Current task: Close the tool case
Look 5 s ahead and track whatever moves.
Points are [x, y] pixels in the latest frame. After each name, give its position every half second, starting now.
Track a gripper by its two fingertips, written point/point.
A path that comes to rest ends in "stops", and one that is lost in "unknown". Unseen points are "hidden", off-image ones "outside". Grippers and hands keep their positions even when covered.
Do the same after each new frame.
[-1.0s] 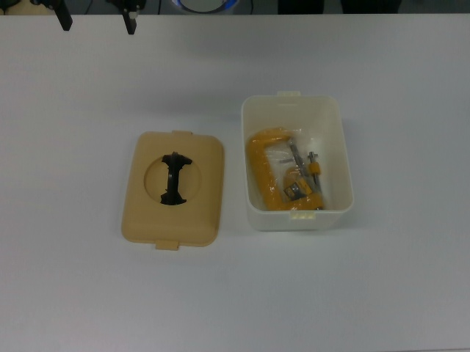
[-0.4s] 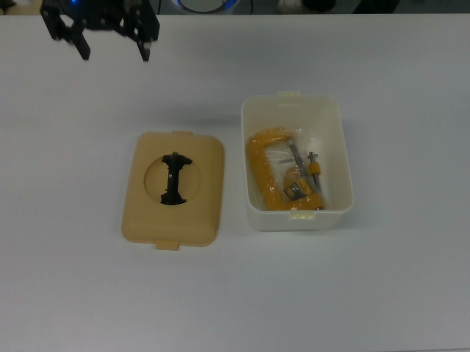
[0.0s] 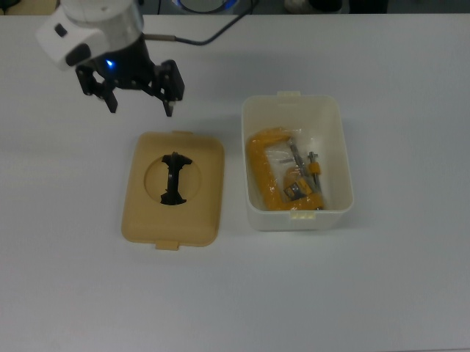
tan case lid with black handle: [173, 189] [173, 189] [173, 189] [173, 189] [173, 189] [154, 187] [140, 150] [199, 143] [233, 143] [258, 143] [278, 144]
gripper: [118, 110]/[169, 113] [133, 139]/[181, 147] [143, 149]/[189, 158] [155, 165]/[192, 173] [168, 172]/[179, 175] [156, 168]/[161, 170] [138, 126]/[144, 127] [195, 117]/[201, 117] [235, 114]/[241, 115] [266, 116]/[273, 117] [281, 124]/[287, 125]

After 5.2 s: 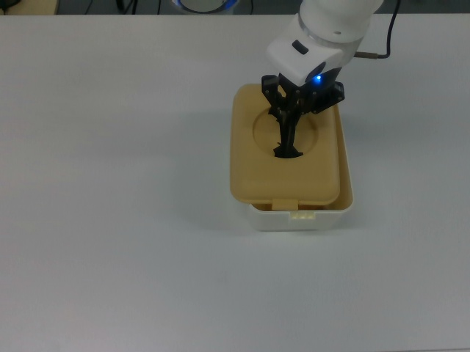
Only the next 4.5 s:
gripper: [287, 122]/[293, 123] [286, 122]/[303, 123] [272, 108]/[317, 114] [224, 90]/[277, 97] [161, 63]/[218, 69] [147, 60]/[204, 67] [137, 60]/[194, 65] stops

